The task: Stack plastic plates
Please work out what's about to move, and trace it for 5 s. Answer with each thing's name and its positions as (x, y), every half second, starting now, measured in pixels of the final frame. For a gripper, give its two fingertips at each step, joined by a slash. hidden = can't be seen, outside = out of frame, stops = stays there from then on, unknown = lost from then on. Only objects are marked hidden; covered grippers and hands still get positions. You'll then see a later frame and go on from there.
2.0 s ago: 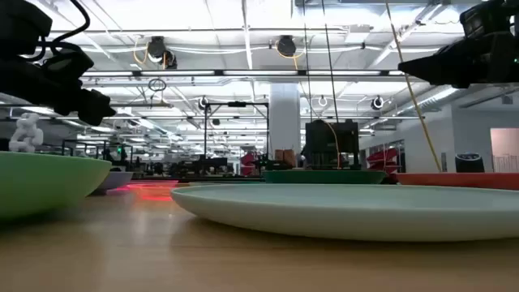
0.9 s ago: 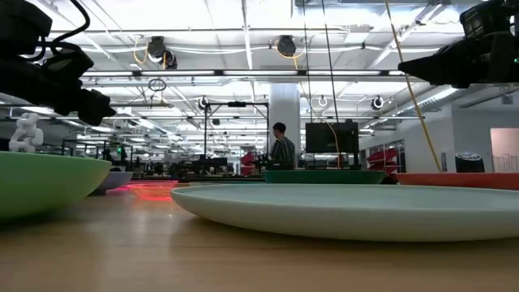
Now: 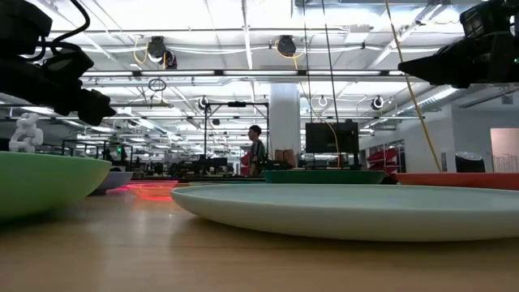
robot's left gripper: (105, 107)/(115, 112) (105, 107)/(115, 112) (105, 107)/(115, 112) (128, 99)/(134, 89) (134, 71)/(141, 64) (120, 76)/(130, 71) (124, 41)/(131, 34) stops
robot's right gripper: (401, 65)/(401, 66) (401, 62)/(401, 63) (402, 45)/(401, 46) (399, 37)/(399, 38) (368, 39)/(368, 39) (326, 40)/(326, 40) (309, 86)/(309, 86) (311, 135)/(311, 135) (307, 146)/(309, 147) (313, 180)/(317, 177) (316, 184)/(317, 182)

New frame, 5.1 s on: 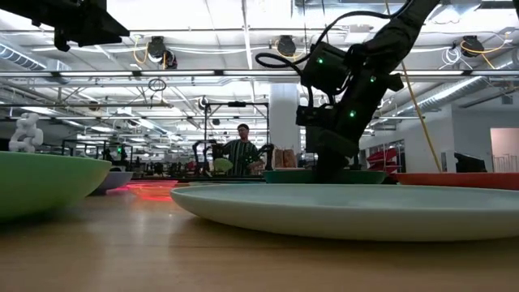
dark green plate: (324, 178) (326, 164) (312, 111) (311, 98) (313, 94) (325, 103) (343, 124) (351, 149) (356, 177) stops
robot's left gripper: (124, 40)/(131, 34) (124, 40)/(131, 34) (124, 40)/(131, 34) (124, 40)/(131, 34) (128, 38)/(134, 30) (128, 37)/(134, 30) (128, 37)/(135, 30) (128, 37)/(134, 30) (133, 31)/(138, 22) outside (177, 2)/outside
robot's right gripper: (315, 183)/(316, 182) (317, 151)/(317, 150) (306, 86)/(306, 86) (311, 1)/(311, 1) (379, 28)/(377, 28) (421, 92)/(419, 92) (448, 94)/(432, 94) (463, 94)/(419, 95) (429, 99)/(399, 100) (380, 58)/(370, 56) (364, 34)/(359, 34)

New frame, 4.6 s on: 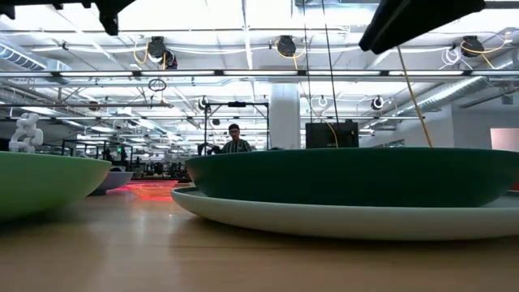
robot's left gripper: outside (181, 13)/outside (106, 109)/(100, 102) (79, 135)/(66, 133) (74, 140)/(59, 138) (75, 138)/(61, 135) (74, 142)/(62, 142) (67, 146)/(61, 146) (79, 145)/(63, 144) (84, 159)/(67, 161) (83, 166)/(64, 169)
robot's right gripper: (373, 52)/(365, 49) (360, 10)/(357, 11) outside outside stops

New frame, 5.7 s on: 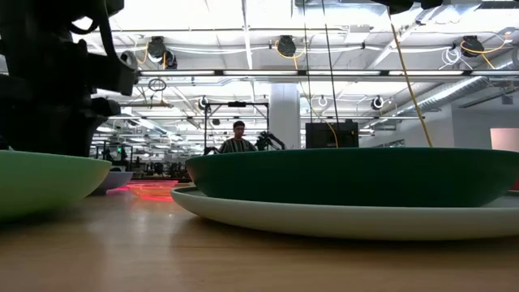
light green plate: (36, 184) (42, 185) (44, 165) (67, 63) (155, 26) (239, 39) (273, 64) (295, 92) (308, 107) (313, 131) (340, 150)
robot's left gripper: (78, 183)/(57, 189) (58, 194)/(44, 198) (36, 160)/(35, 160) (73, 78)/(72, 78) (151, 61)/(151, 60) (189, 89)/(190, 88) (213, 97)/(213, 96) (213, 102)/(214, 100) (213, 112)/(216, 109) (213, 111)/(218, 106) (211, 112)/(223, 96)

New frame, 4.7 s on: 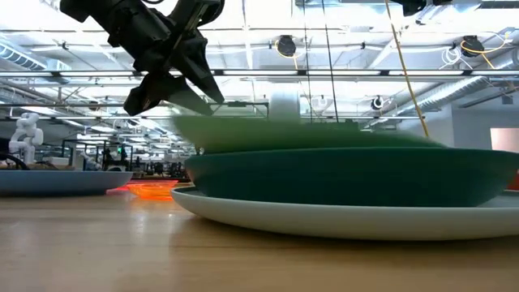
light green plate: (315, 143) (357, 154) stops
blue plate: (57, 183) (57, 183) (57, 183) (57, 183) (57, 183) (57, 183) (57, 183) (57, 183) (59, 178) (107, 122) (181, 60)
robot's left gripper: (212, 113)/(222, 101) (213, 100)/(222, 84) (205, 55)/(207, 46) (164, 90)/(163, 94) (96, 120)/(88, 120) (62, 152)/(51, 155) (54, 177)/(44, 182) (52, 183)/(46, 187) (52, 177)/(51, 177) (98, 106)/(98, 106) (168, 21)/(168, 20)
robot's right gripper: outside outside outside (343, 16)/(345, 22) (370, 55)/(371, 60) (376, 49)/(375, 53) (373, 47)/(372, 50) (371, 47)/(370, 50) (364, 41)/(363, 44) (352, 23)/(351, 26) outside

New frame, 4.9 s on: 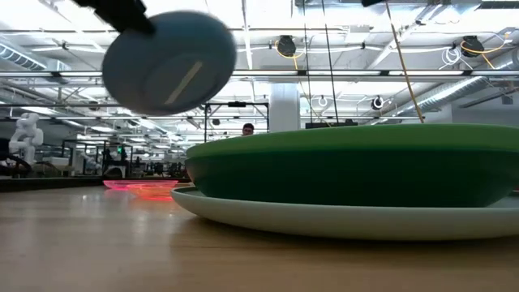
blue plate: (169, 63) (228, 46) (272, 61) (308, 93) (317, 106) hidden hidden hidden hidden hidden hidden
robot's left gripper: (157, 32)/(156, 31) (214, 3)/(213, 2) (260, 37)/(260, 36) (287, 83)/(286, 82) (286, 89)/(284, 86) (285, 93)/(282, 88) (289, 100)/(279, 88) (247, 83)/(237, 83) (219, 26)/(213, 27) (183, 20)/(179, 18) (160, 32)/(163, 28)
robot's right gripper: (370, 0)/(367, 4) outside outside outside outside outside outside outside (396, 64)/(399, 68) (381, 82)/(382, 84) (375, 102)/(373, 102)

